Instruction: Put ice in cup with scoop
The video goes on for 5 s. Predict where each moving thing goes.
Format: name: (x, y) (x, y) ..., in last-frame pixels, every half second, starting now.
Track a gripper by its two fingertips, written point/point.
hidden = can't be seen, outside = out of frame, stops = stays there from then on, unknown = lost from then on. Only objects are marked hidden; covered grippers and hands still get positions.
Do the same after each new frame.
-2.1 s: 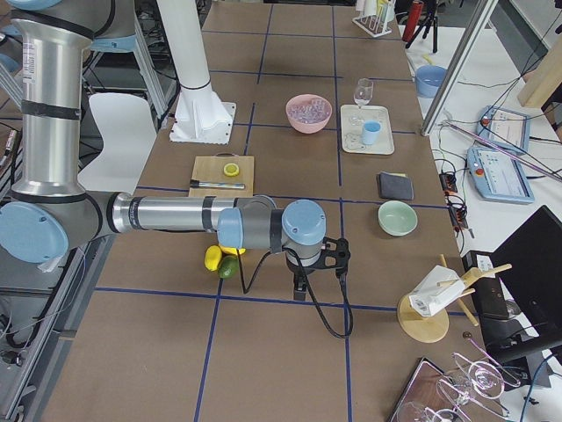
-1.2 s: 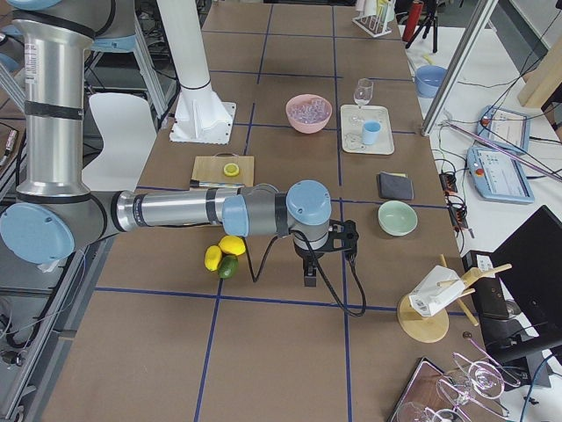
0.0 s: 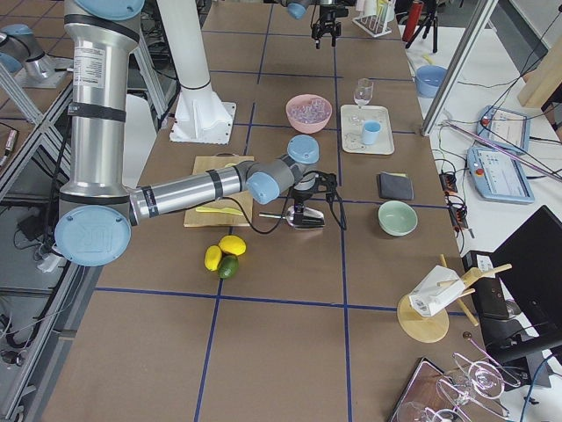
metal scoop: (299, 217) (299, 217) (299, 217) (299, 217) (299, 217) (304, 207) (313, 189) (322, 172) (326, 161) (326, 154) (324, 145)
robot's left gripper: (332, 46)/(318, 48) (331, 50)/(316, 52) (331, 51)/(316, 53) (330, 52)/(316, 53) (330, 52)/(315, 53) (330, 51)/(315, 53) (330, 50)/(315, 52) (330, 50)/(315, 52) (331, 51)/(316, 53) (329, 60)/(313, 61) (324, 76)/(307, 77)
robot's right gripper: (306, 197)/(303, 221) (282, 199)/(280, 220) (274, 203)/(273, 223) (272, 210)/(271, 226) (271, 214)/(271, 223) (271, 213)/(271, 218) (284, 187)/(284, 192) (297, 170)/(297, 175) (299, 177)/(301, 181) (308, 166)/(312, 168) (309, 154)/(314, 155)

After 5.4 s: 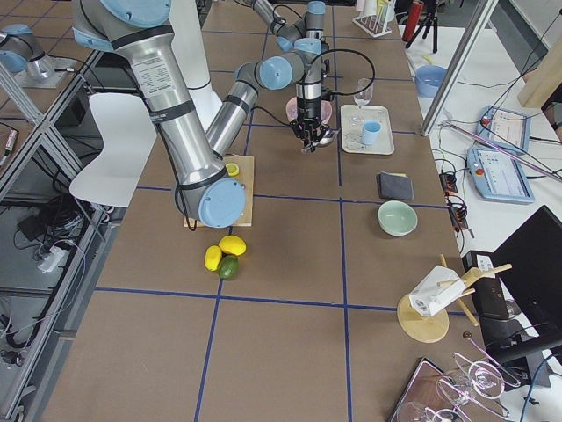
metal scoop: (322, 139) (321, 129) (320, 119) (317, 113) (313, 111) (310, 109) (307, 107) (304, 108) (302, 110) stops
robot's left gripper: (319, 85)/(301, 85) (315, 92)/(298, 91) (315, 98)/(297, 97) stops
robot's right gripper: (306, 149)/(312, 150) (307, 137)/(313, 137) (307, 127)/(313, 128) (306, 122)/(311, 123) (303, 116)/(309, 116) (304, 108)/(309, 109) (299, 107)/(304, 108) (298, 108)/(304, 108) (296, 109)/(301, 109) (297, 113)/(302, 112) (299, 118)/(304, 118)

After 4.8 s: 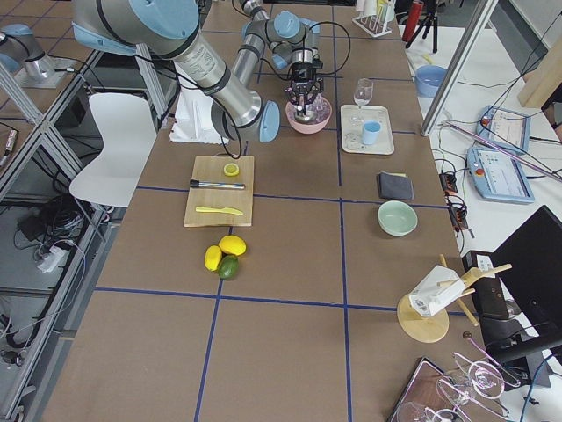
metal scoop: (303, 113) (302, 116) (302, 119) (301, 120) (301, 120) (302, 119) (305, 117) (308, 115) (311, 113) (324, 112) (337, 111)
robot's left gripper: (315, 102)/(297, 101) (315, 102)/(297, 101) (315, 101)/(297, 101) (315, 101)/(297, 101) (315, 101)/(298, 100) (316, 101)/(298, 100) (316, 101)/(298, 100) (317, 100)/(299, 100) (317, 99)/(300, 99) (321, 93)/(303, 93) (330, 80)/(313, 82)
robot's right gripper: (299, 116)/(304, 115) (299, 124)/(304, 123) (297, 131)/(302, 130) (299, 134)/(304, 133) (298, 134)/(303, 134) (297, 131)/(302, 131) (298, 130)/(303, 130) (301, 131)/(306, 131) (305, 130)/(310, 130) (312, 127)/(317, 128) (320, 127)/(325, 129)

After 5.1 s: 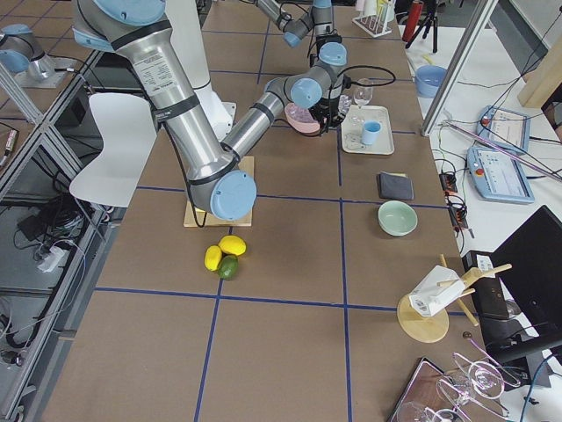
metal scoop: (339, 111) (347, 116) (352, 121) (358, 126) (356, 124) (352, 120) (350, 118) (350, 118) (350, 117) (356, 122) (362, 128)
robot's left gripper: (332, 76)/(316, 79) (342, 51)/(327, 55) (347, 21)/(334, 27) (339, 11)/(330, 17) (337, 7)/(330, 13) stops
robot's right gripper: (321, 128)/(326, 130) (327, 131)/(332, 133) (334, 131)/(338, 134) (337, 136)/(341, 139) (337, 132)/(341, 135) (332, 124)/(335, 127) (332, 117)/(336, 120) (331, 117)/(334, 120) (332, 115)/(335, 117) (334, 113)/(337, 116) (342, 119)/(345, 122)

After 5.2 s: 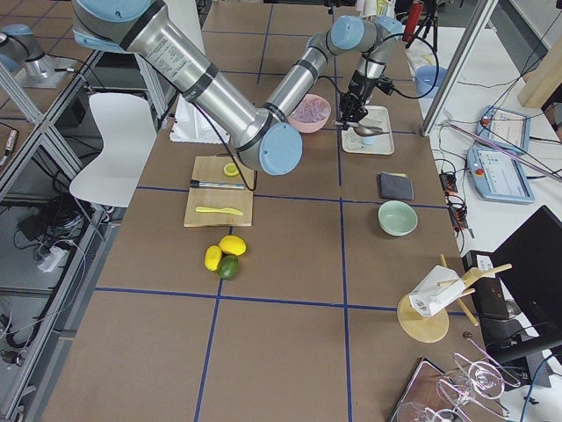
metal scoop: (364, 130) (346, 156) (330, 178) (314, 199) (303, 211) (300, 212) (298, 213) (298, 214) hidden hidden hidden
robot's left gripper: (337, 7)/(330, 14) (336, 8)/(330, 14) (335, 8)/(329, 15) (334, 9)/(328, 15) (334, 9)/(328, 15) (334, 9)/(328, 15) (334, 9)/(328, 15) (334, 8)/(328, 15) (331, 8)/(325, 15) (328, 0)/(321, 9) outside
robot's right gripper: (339, 129)/(342, 133) (316, 156)/(318, 160) (290, 179)/(290, 183) (278, 203)/(277, 208) (269, 210)/(268, 215) (270, 209)/(270, 213) (270, 205)/(270, 215) (277, 194)/(276, 212) (297, 200)/(300, 222) (305, 231)/(312, 257) (304, 248)/(311, 276)

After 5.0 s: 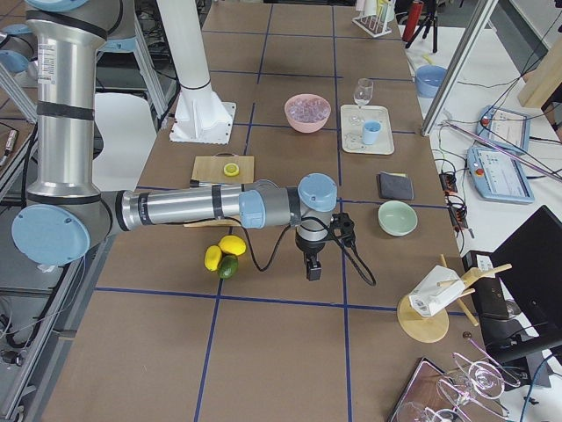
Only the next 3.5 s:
robot's right gripper: (304, 248)/(310, 275) (307, 249)/(312, 278) (307, 255)/(309, 286) (306, 260)/(307, 292) (307, 263)/(307, 295) (311, 262)/(310, 295) stops

